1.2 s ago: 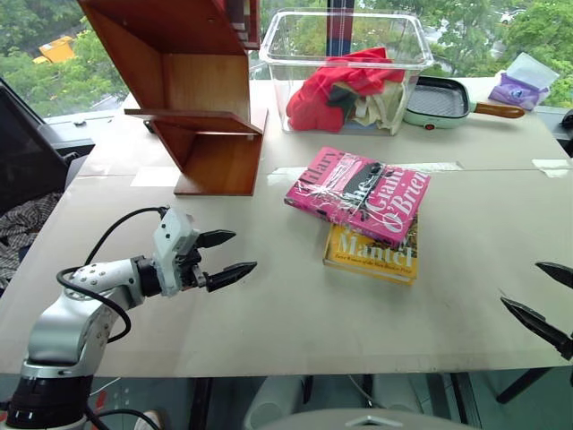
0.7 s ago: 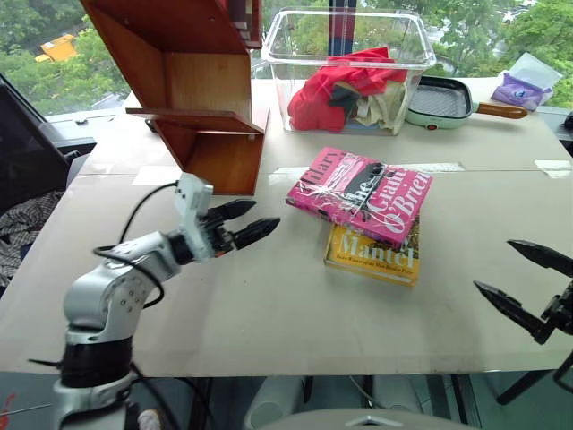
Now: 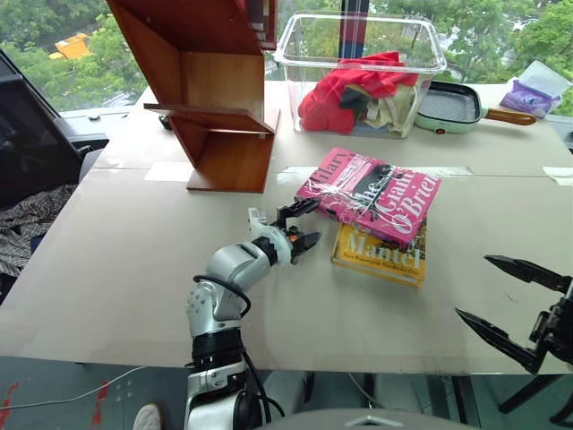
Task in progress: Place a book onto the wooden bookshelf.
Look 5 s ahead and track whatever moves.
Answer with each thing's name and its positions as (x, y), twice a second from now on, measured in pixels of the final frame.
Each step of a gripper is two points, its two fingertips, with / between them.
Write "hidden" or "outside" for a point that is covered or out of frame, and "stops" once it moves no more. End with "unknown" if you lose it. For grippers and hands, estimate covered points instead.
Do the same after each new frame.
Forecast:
pink book: (369, 195) (376, 196) (377, 193) (368, 177) (351, 110) (333, 43) (241, 46) (186, 73) (187, 82) (188, 92) (185, 96)
left gripper: (321, 201)/(321, 234) (340, 188)/(338, 222) (350, 184)/(345, 211) (334, 173)/(332, 188) (317, 96)/(314, 108) (300, 18)/(296, 29) (244, 35)/(245, 45) (218, 71)/(224, 87) (227, 101)/(239, 130) (236, 131)/(254, 174) (247, 176)/(269, 215)
right gripper: (484, 256)/(455, 308) (496, 255)/(463, 309) (495, 249)/(459, 303) (490, 241)/(453, 293) (486, 215)/(450, 266) (483, 189)/(447, 239) (492, 142)/(456, 198) (495, 120)/(460, 178) (499, 125)/(466, 181) (502, 131)/(471, 185) (510, 158)/(481, 205)

